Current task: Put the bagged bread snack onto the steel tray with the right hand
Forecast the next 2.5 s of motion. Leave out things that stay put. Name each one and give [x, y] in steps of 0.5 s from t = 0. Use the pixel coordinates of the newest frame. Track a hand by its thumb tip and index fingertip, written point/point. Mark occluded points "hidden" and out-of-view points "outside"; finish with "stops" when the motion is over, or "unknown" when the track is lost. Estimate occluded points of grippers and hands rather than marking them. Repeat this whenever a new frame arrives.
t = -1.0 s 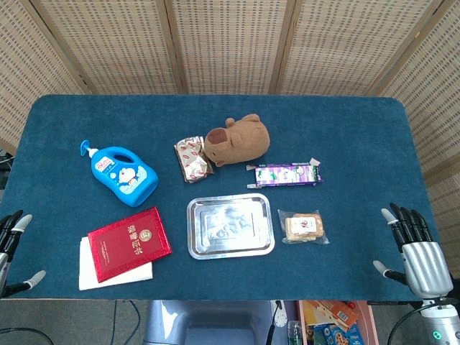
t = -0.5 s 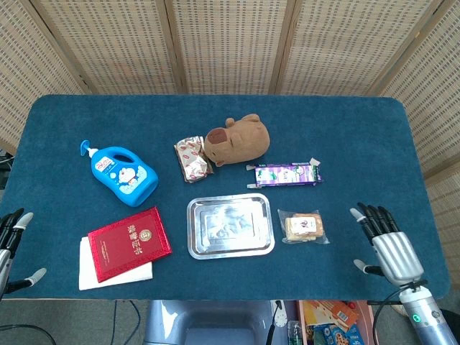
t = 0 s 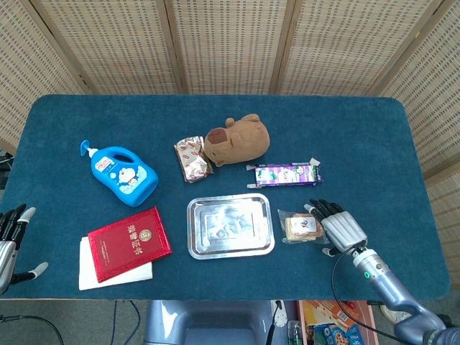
bagged bread snack: [303, 226] [300, 233] [253, 225] [224, 229] [231, 230] [231, 230]
left robot hand: [47, 264]/[34, 208] [47, 263]/[34, 208] [47, 259]/[34, 205] [41, 257]/[26, 202] [42, 258]/[28, 203] [47, 262]/[34, 206]
right robot hand: [323, 250]/[305, 206] [317, 247]/[305, 221] [274, 232]/[255, 208] [241, 228]/[219, 211] [252, 217]/[223, 180] [333, 222]/[321, 174]

